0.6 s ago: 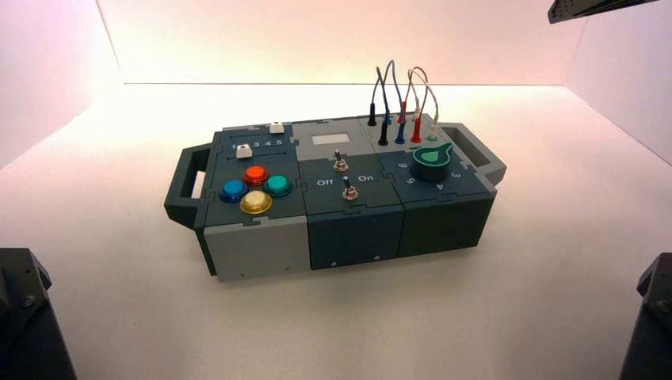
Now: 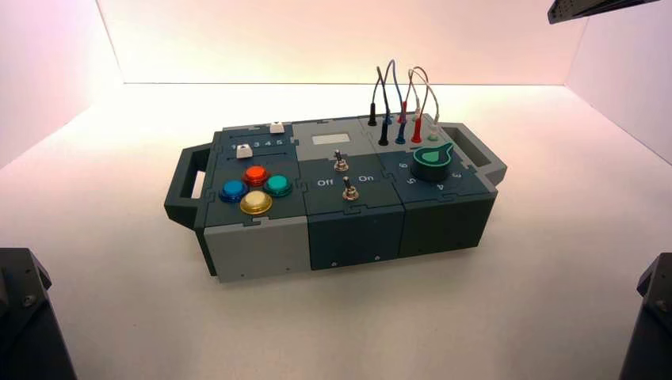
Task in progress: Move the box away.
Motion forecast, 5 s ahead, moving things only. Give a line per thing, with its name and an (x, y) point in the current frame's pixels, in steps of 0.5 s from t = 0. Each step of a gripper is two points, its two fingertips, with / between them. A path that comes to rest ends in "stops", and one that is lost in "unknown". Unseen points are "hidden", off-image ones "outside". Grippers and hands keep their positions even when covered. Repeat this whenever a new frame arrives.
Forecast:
control box with buttons: (339, 190) (339, 190) (339, 190) (339, 190) (339, 190) (339, 190) (339, 190) (339, 190) (338, 189) (331, 182) (322, 171)
robot's left gripper: outside outside (111, 11)/(112, 11) (214, 125)/(214, 125) (271, 189)/(271, 190) (275, 221)/(275, 221) (279, 242)/(279, 242) (277, 254)/(277, 254) (277, 255)/(277, 255) (278, 261)/(279, 261) (265, 232)/(265, 232)
robot's right gripper: (570, 12)/(570, 12) outside (534, 49)/(534, 49) (477, 112)/(477, 112) (458, 165)/(458, 165) (446, 195)/(446, 195) (439, 195)/(440, 195) (448, 213)/(449, 213) (445, 232)/(446, 232) (434, 220)/(434, 220) (411, 194)/(411, 194)

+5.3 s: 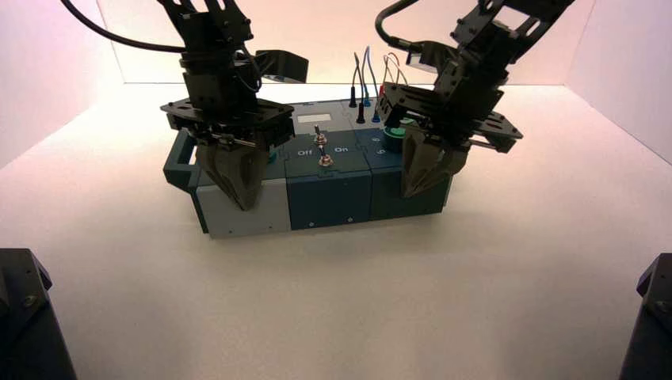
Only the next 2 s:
control box with buttons: (316, 161) (312, 149) (311, 142) (310, 136) (309, 130)
robot's left gripper: (247, 211)/(247, 211) (245, 189)/(245, 189) (239, 161)/(239, 161) (221, 97)/(222, 97) outside
robot's right gripper: (407, 195)/(407, 195) (387, 188)/(387, 188) (373, 167)/(373, 167) (389, 108)/(389, 108) (427, 20)/(427, 20)

